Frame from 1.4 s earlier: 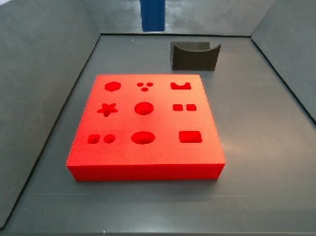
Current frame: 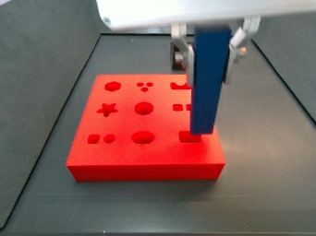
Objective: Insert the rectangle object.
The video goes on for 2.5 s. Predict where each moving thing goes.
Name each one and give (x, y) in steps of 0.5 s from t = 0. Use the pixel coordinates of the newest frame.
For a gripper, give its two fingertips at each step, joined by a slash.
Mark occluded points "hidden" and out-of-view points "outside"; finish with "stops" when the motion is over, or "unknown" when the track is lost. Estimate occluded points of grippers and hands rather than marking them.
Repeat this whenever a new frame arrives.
blue rectangular peg: (208, 80) (200, 93) (198, 92) (196, 95) (188, 112) (185, 129)
red shape-sorting board: (147, 125) (147, 125) (147, 125) (146, 124) (141, 125) (139, 130)
gripper: (222, 78)/(191, 81) (212, 92)/(183, 95) (210, 89)/(182, 93) (210, 89)/(182, 93) (199, 108)/(172, 110) (196, 128)/(170, 129)

